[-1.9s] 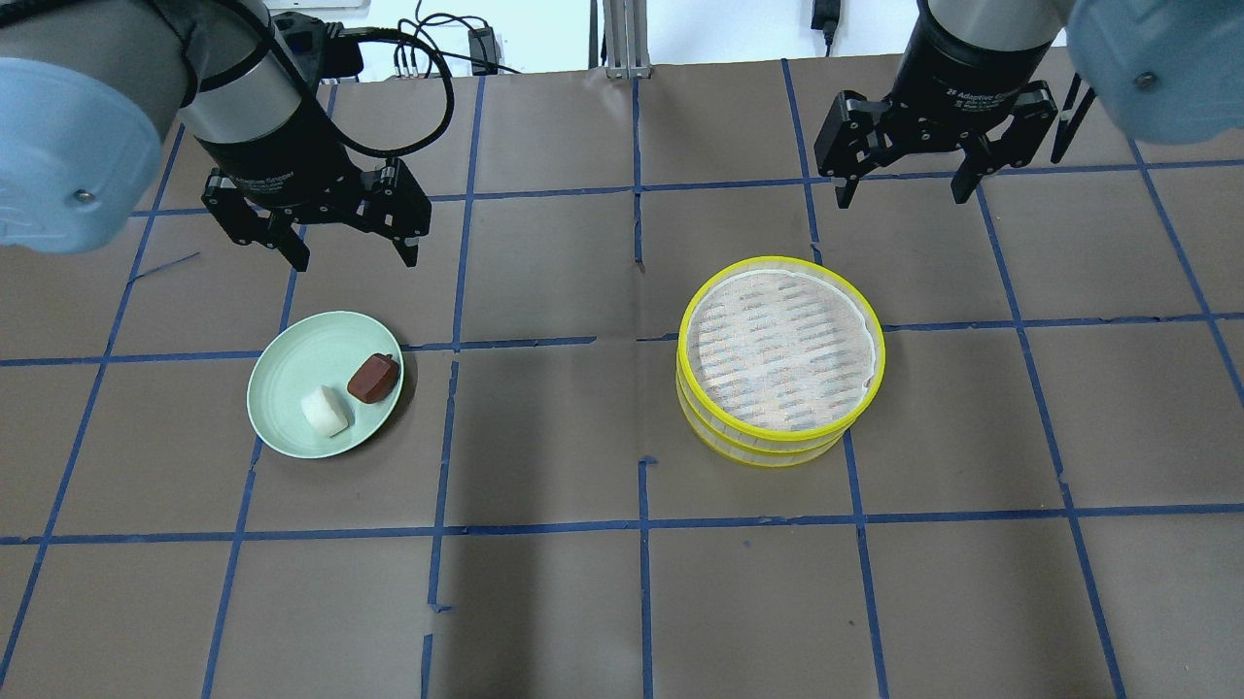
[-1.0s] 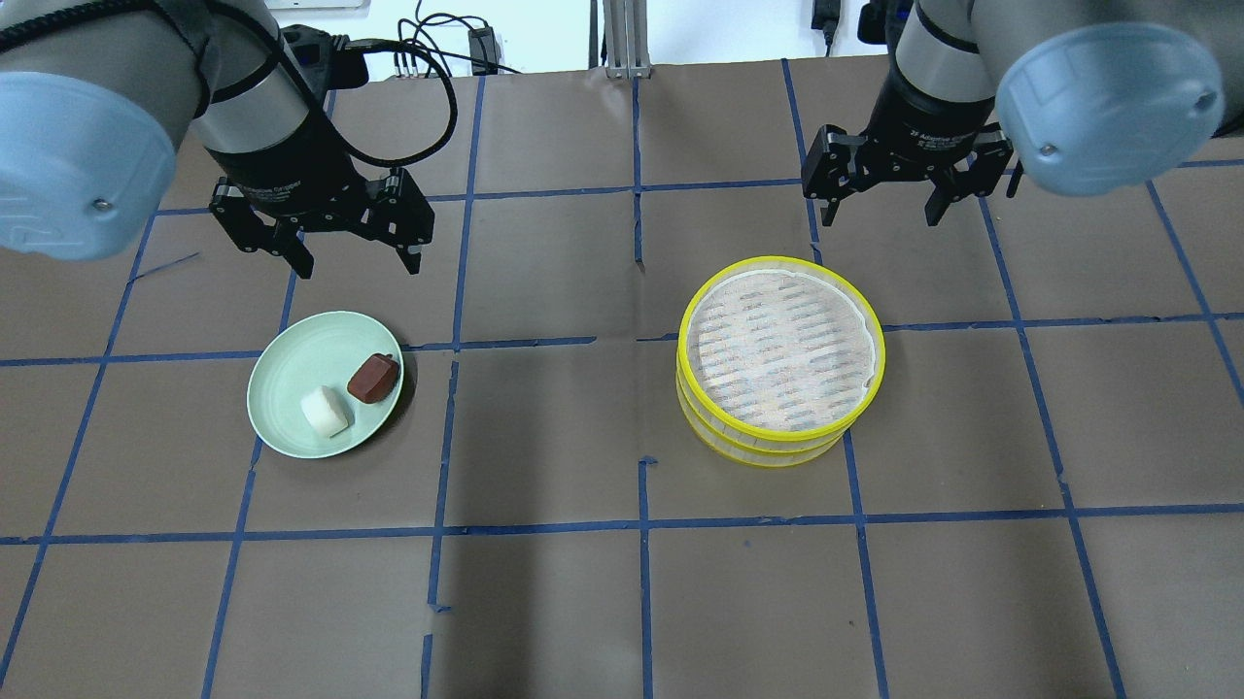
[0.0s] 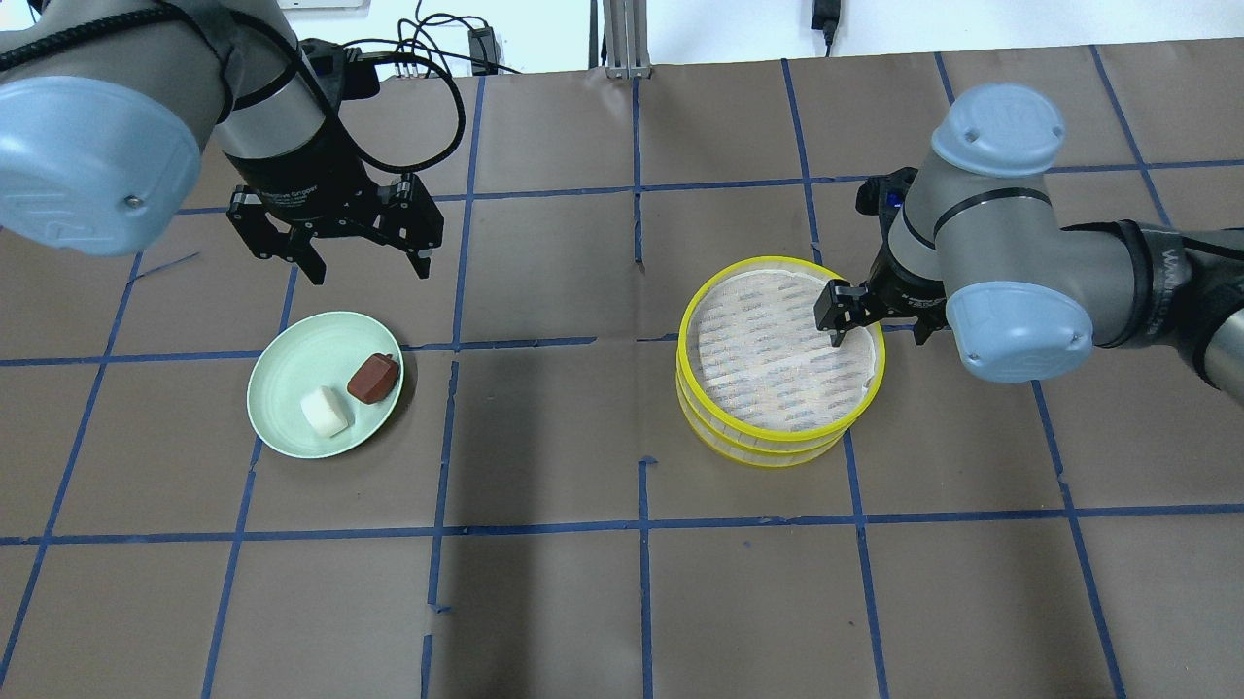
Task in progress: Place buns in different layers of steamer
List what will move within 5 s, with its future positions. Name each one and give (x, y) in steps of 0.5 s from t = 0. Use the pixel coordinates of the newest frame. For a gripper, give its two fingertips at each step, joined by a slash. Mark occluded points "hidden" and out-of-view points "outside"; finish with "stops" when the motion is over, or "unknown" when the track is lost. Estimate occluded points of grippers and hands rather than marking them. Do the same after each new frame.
yellow-rimmed steamer layer: (779, 353) (779, 353) (784, 353) (785, 348) (789, 323) (817, 296) (844, 280) (855, 271) (877, 266) (884, 264) (898, 264)
white bun: (325, 412) (325, 412) (325, 412) (325, 412) (325, 412) (325, 412) (325, 412) (325, 412) (325, 412) (325, 412) (301, 396)
robot's left gripper: (326, 277)/(422, 271) (327, 277)/(421, 271) (325, 277)/(420, 271) (324, 277)/(420, 271) (316, 274)/(410, 269) (223, 277)/(307, 268) (235, 332)/(307, 322) (256, 390)/(323, 367) (280, 416)/(342, 390) (289, 420)/(341, 399) (304, 416)/(329, 406)
robot's right gripper: (839, 335)/(915, 335) (863, 341)/(900, 340) (876, 339)/(887, 338) (879, 339)/(886, 339) (887, 315)/(894, 315) (923, 284)/(931, 284) (973, 261)/(982, 261) (979, 256)/(988, 255) (1004, 250)/(1014, 250) stops

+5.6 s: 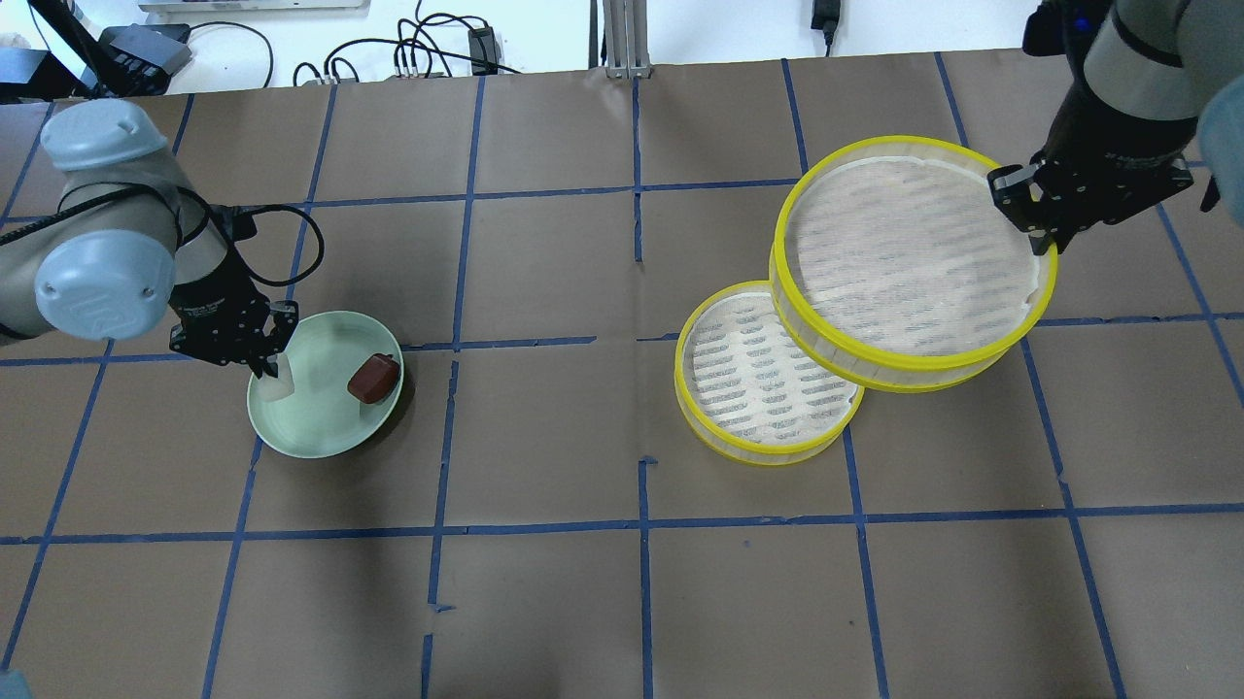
yellow-rimmed steamer layer: (914, 264) (1012, 255) (1081, 254) (1100, 254) (1102, 249) (1100, 247) (1083, 250) (964, 258) (854, 283) (824, 310) (812, 324)
white bun: (274, 377) (385, 311) (617, 297) (750, 346) (745, 354) (748, 379) (789, 388) (782, 386) (785, 390) hidden hidden
robot's left gripper: (269, 375)/(275, 374) (369, 304)/(375, 303) (612, 288)/(616, 286) (740, 336)/(744, 334) (735, 353)/(758, 341) (719, 356)/(775, 328) (663, 322)/(728, 292) (474, 290)/(551, 266) (309, 266)/(392, 248) (318, 256)/(408, 249) (342, 257)/(434, 251)
robot's right gripper: (1039, 245)/(1049, 245) (1145, 243)/(1155, 243) (1214, 250)/(1224, 250) (1234, 251)/(1242, 251) (1238, 245)/outside (1239, 243)/outside (1215, 247)/(1225, 247) (1089, 253)/(1099, 253) (959, 273)/(968, 273) (929, 299)/(936, 299) (913, 315)/(921, 315)

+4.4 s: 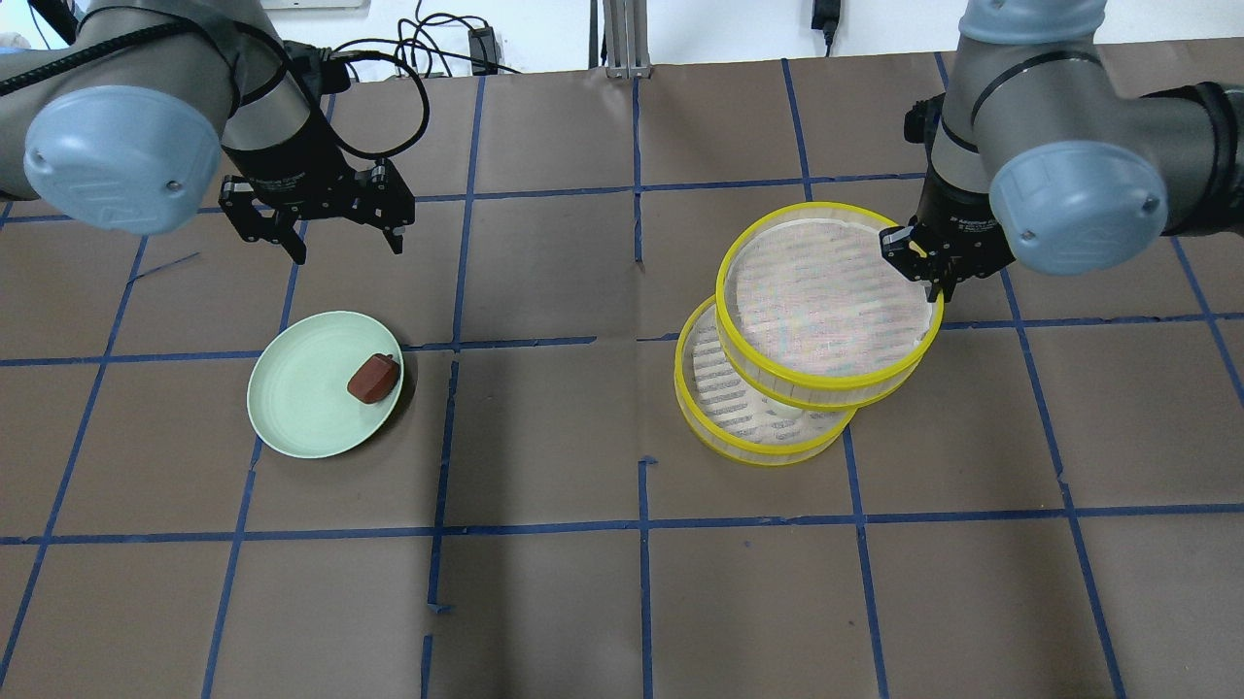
yellow-rimmed steamer layer: (828, 305) (813, 322) (808, 329) (797, 324) (777, 328) (776, 339) (776, 351) stops
robot's left gripper: (308, 258)/(396, 247) (337, 257)/(428, 252) (341, 262)/(434, 258) (340, 263)/(433, 260) (344, 265)/(436, 261) (346, 267)/(438, 262) (346, 268)/(438, 263) (347, 268)/(438, 264) (346, 268)/(438, 264) (337, 268)/(429, 264) (279, 304)/(366, 296)
robot's right gripper: (934, 293)/(942, 293) (915, 312)/(923, 312) (909, 319)/(916, 319) (899, 318)/(906, 318) (878, 325)/(885, 325) (873, 346)/(880, 347) (875, 349)/(882, 349) (875, 355)/(882, 355) (870, 353)/(886, 354) (859, 285)/(931, 288) (869, 220)/(976, 224)

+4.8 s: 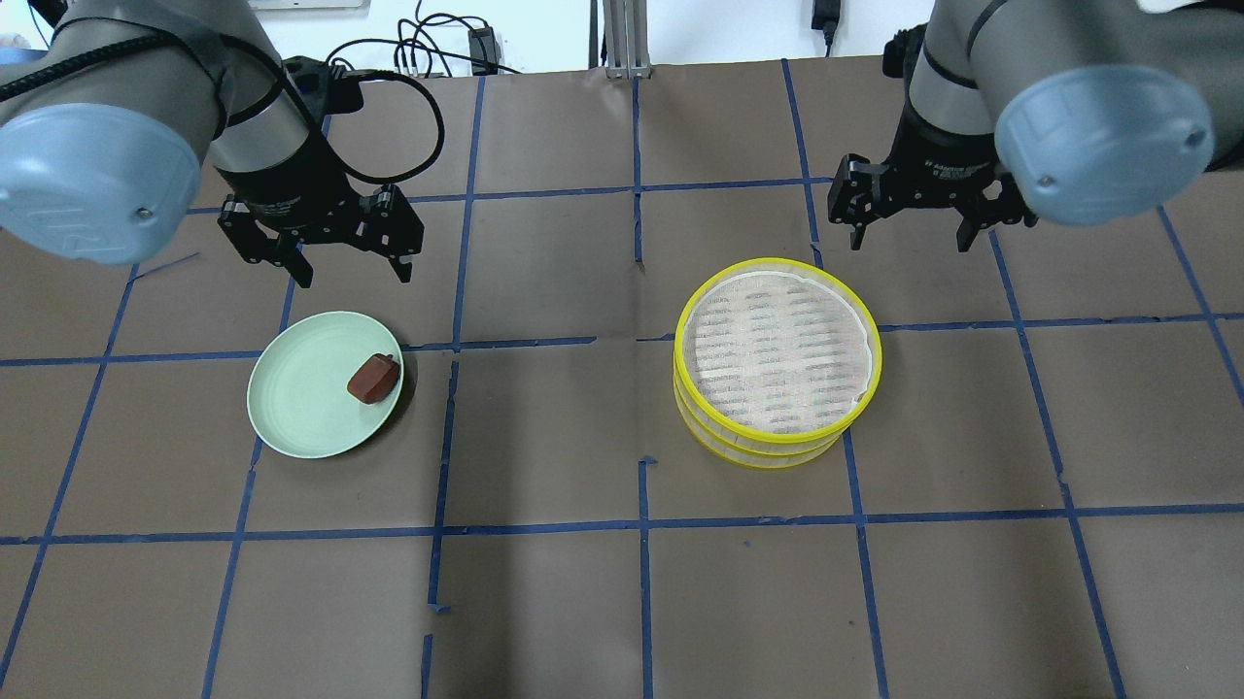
brown bun: (373, 379) (373, 379) (373, 379) (373, 379) (370, 370) (363, 350) (397, 334) (541, 329) (685, 323) (754, 328) (760, 343)
robot's left gripper: (312, 281)/(402, 276) (288, 326)/(366, 320) (299, 363)/(364, 362) (317, 379)/(377, 384) (345, 385)/(398, 392) (367, 373)/(376, 374) (369, 326)/(378, 327) (544, 287)/(552, 286) (729, 319)/(736, 316) (748, 338)/(759, 332) (730, 349)/(774, 329)

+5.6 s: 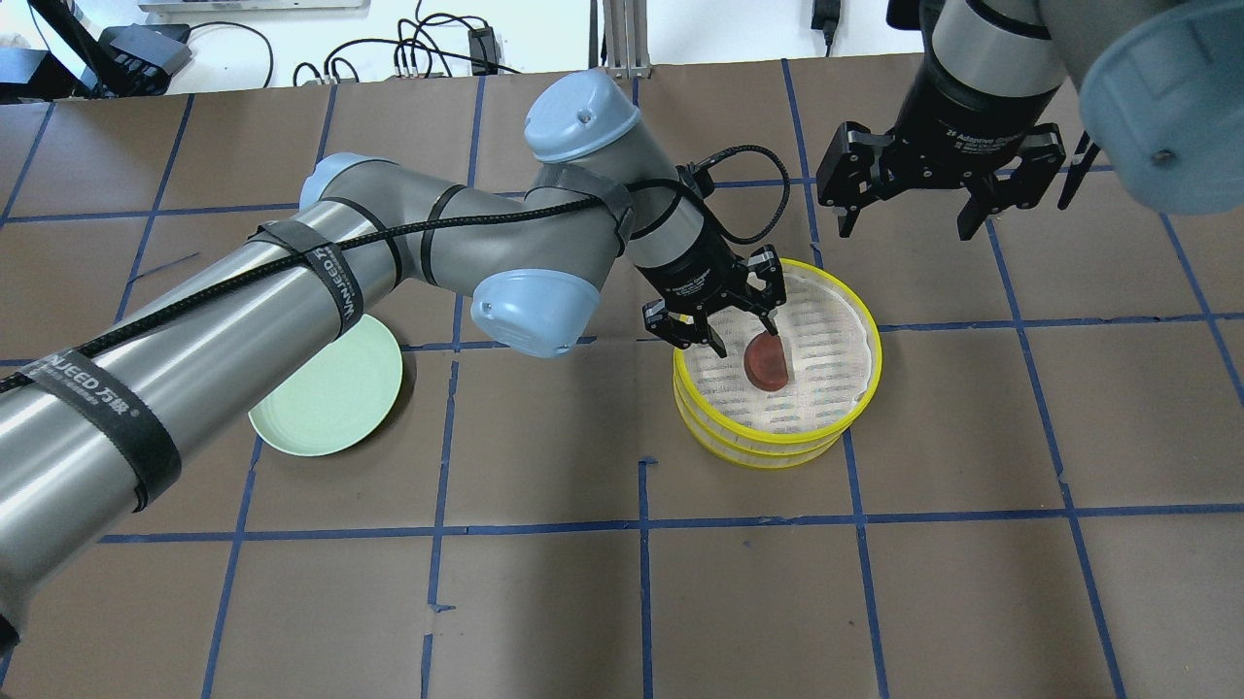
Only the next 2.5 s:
robot's left gripper: (722, 348)/(767, 327) (569, 301)/(623, 282) (312, 265)/(405, 259) (261, 270)/(365, 265) (283, 257)/(382, 254) (296, 261)/(393, 254)

